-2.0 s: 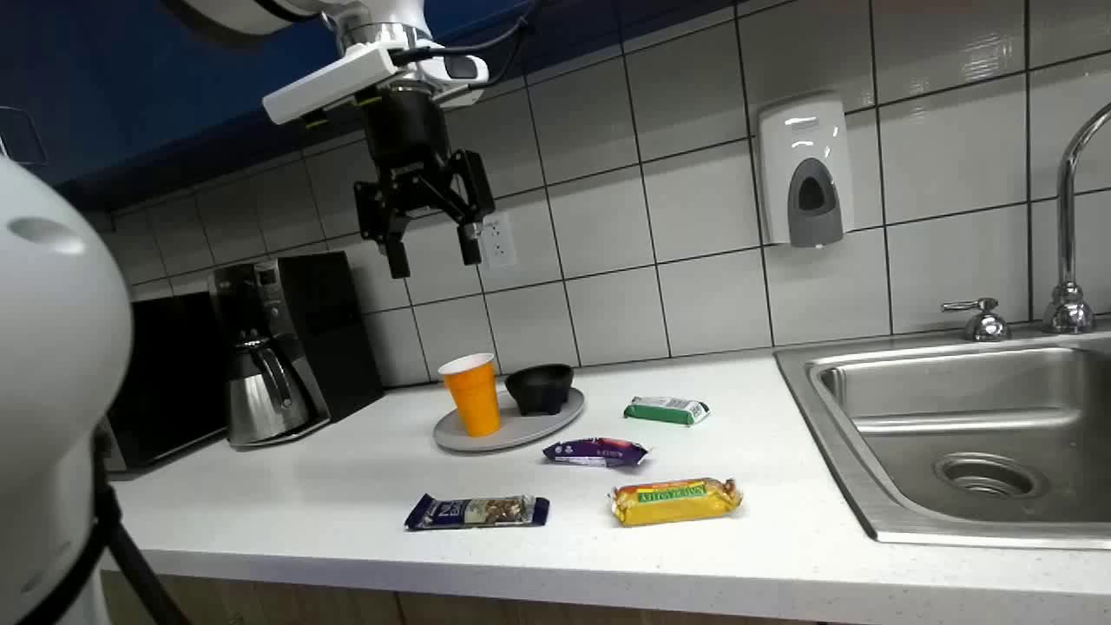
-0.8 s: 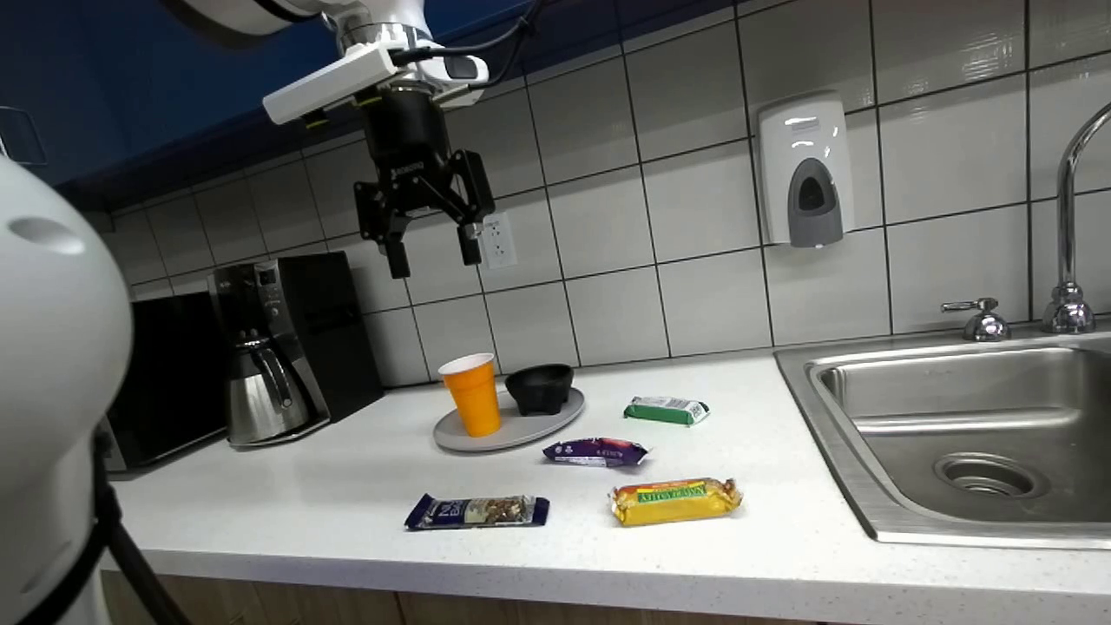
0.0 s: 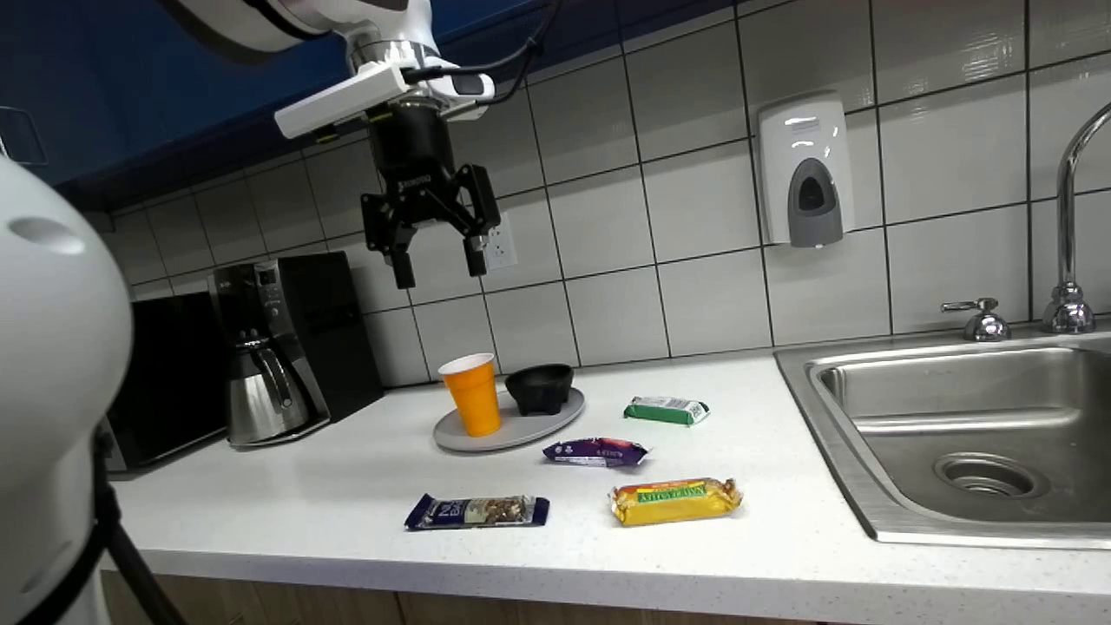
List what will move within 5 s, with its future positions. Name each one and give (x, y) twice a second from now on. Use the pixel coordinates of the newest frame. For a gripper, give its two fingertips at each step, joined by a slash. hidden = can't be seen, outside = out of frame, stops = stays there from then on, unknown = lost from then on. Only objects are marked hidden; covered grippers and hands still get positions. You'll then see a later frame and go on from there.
orange plastic cup: (472, 394) (472, 394) (472, 394) (472, 394) (472, 394) (472, 394) (472, 394) (468, 394) (448, 392) (431, 380) (391, 373)
gripper: (480, 275)/(411, 287) (502, 307)/(433, 318) (495, 327)/(429, 334) (504, 331)/(442, 339) (519, 338)/(462, 346) (517, 348)/(464, 355) (514, 361)/(464, 366) (494, 371)/(472, 373) (471, 372)/(468, 372) (454, 361)/(451, 361) (416, 353)/(413, 353)

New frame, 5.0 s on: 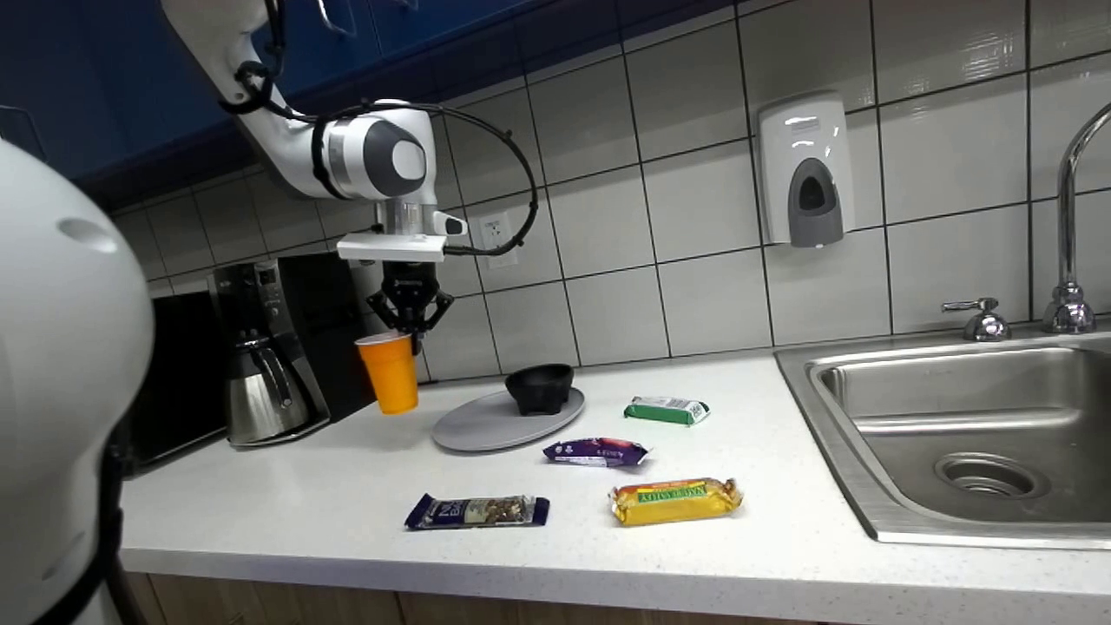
orange plastic cup: (391, 373) (358, 390) (346, 405) (344, 419) (342, 432) stops
gripper: (416, 353)/(413, 353) (385, 367)/(382, 367) (366, 386)/(363, 387) (364, 402)/(361, 402) (371, 405)/(354, 406) (382, 395)/(331, 397) (398, 364)/(338, 365) (445, 346)/(389, 345) (494, 338)/(444, 340) (511, 337)/(462, 340) (519, 340)/(476, 345)

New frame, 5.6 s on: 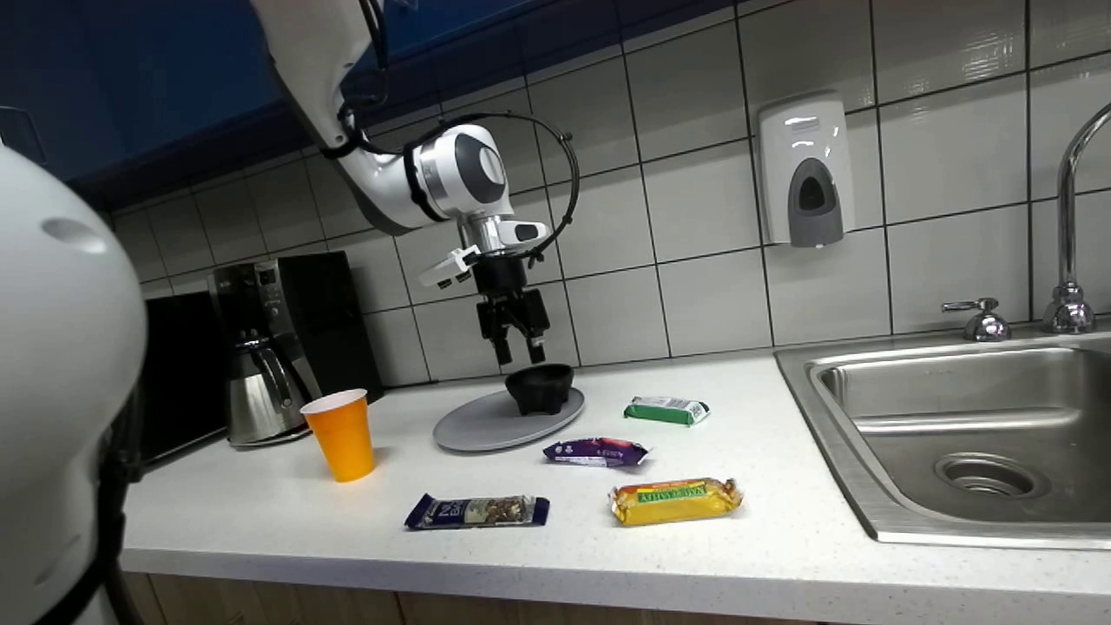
black bowl: (540, 389) (540, 389) (540, 389) (540, 389) (540, 391) (538, 389) (538, 377) (553, 364) (582, 356) (613, 355) (638, 353)
gripper: (539, 362)/(506, 363) (554, 376)/(527, 375) (557, 384)/(535, 381) (561, 392)/(540, 388) (558, 396)/(549, 394) (553, 386)/(551, 385) (552, 375)/(551, 374) (562, 357)/(561, 356) (595, 351)/(593, 351) (629, 352)/(627, 351) (651, 348)/(649, 347)

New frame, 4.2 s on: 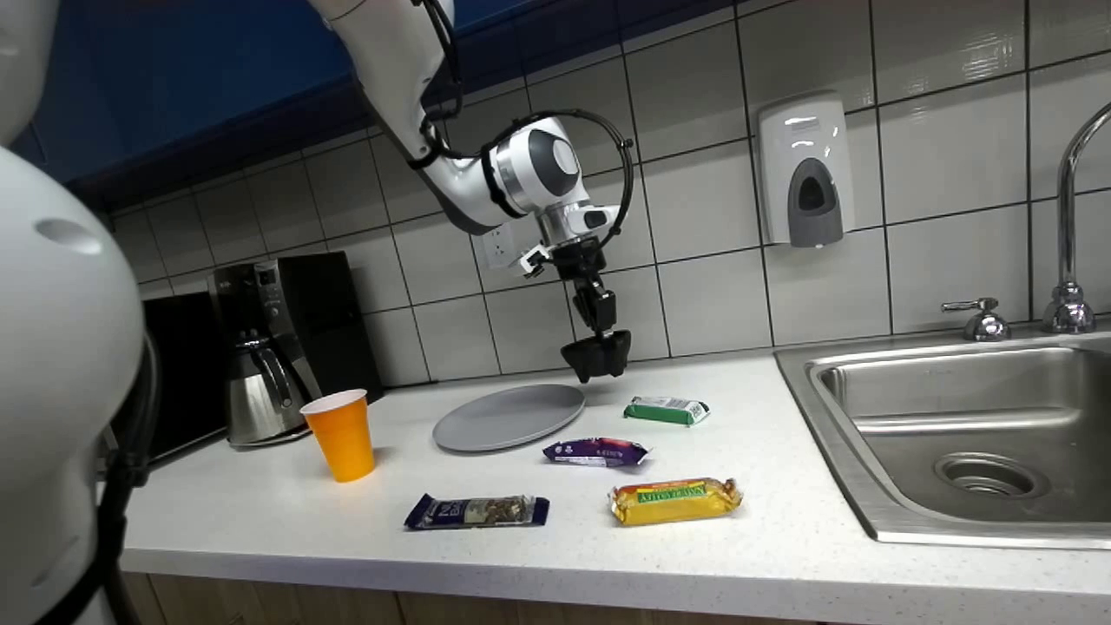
black bowl: (597, 356) (623, 354) (647, 352) (675, 351) (687, 352) (653, 369) (629, 375) (626, 376) (630, 378) stops
gripper: (611, 351)/(609, 351) (638, 351)/(636, 350) (660, 347)/(658, 346) (690, 347)/(688, 347) (705, 349)/(703, 349) (670, 365)/(668, 365) (643, 368)/(641, 368) (642, 374)/(639, 374) (648, 370)/(646, 370) (657, 371)/(640, 369) (659, 352)/(633, 350)

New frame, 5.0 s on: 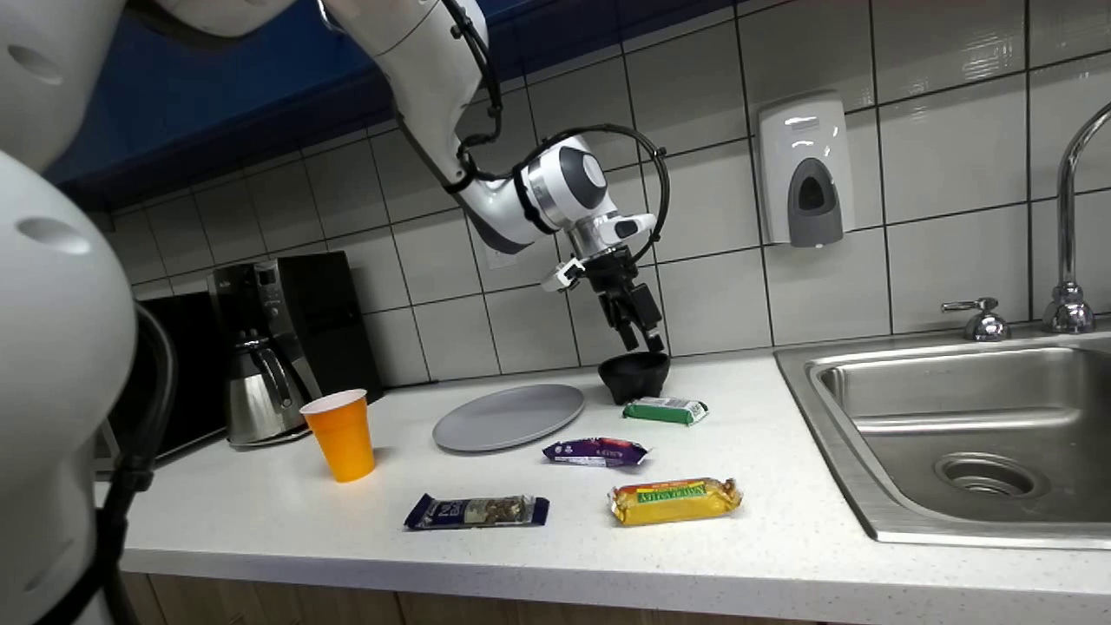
gripper: (659, 352)/(633, 350) (655, 340)/(628, 341) (652, 339)/(624, 340) (652, 340)/(624, 341) (646, 356)/(629, 351) (648, 354)/(643, 341) (665, 361)/(674, 342) (657, 378)/(678, 358) (658, 404)/(685, 384) (657, 417)/(684, 397) (659, 421)/(684, 402)

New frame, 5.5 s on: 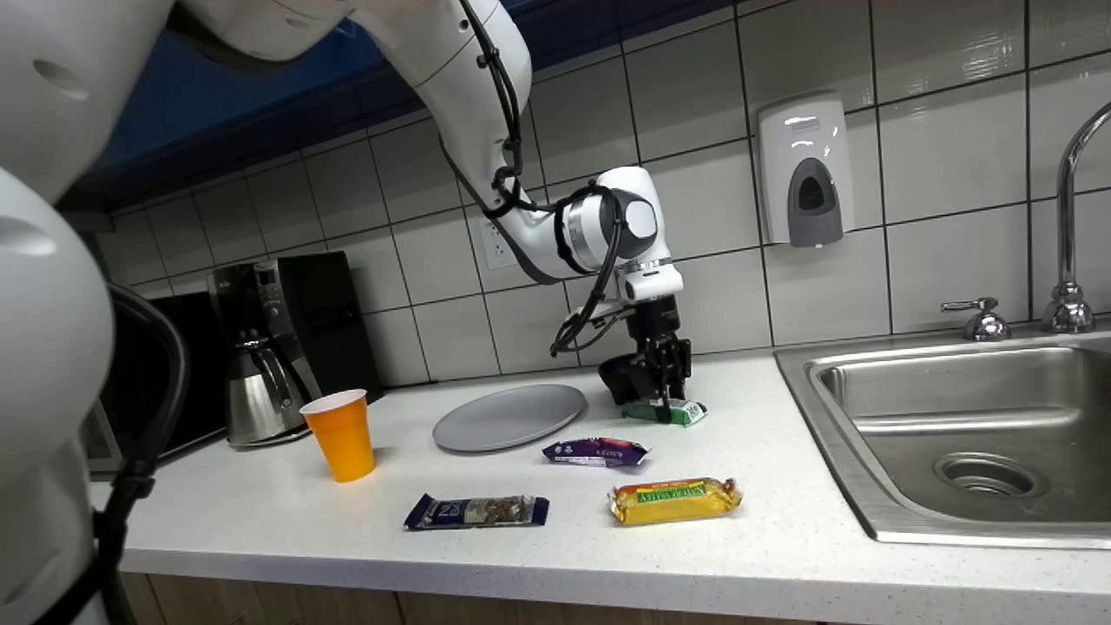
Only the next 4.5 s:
green snack bar: (665, 411) (673, 402) (671, 384) (641, 371) (604, 371) (580, 376) (564, 384) (555, 391) stops
gripper: (667, 421)/(679, 412) (675, 418)/(687, 408) (680, 392)/(692, 383) (650, 379)/(661, 369) (608, 381)/(618, 372) (585, 384)/(593, 375) (570, 391)/(577, 382) (562, 394)/(567, 386) (561, 396)/(566, 388) (556, 393)/(565, 378)

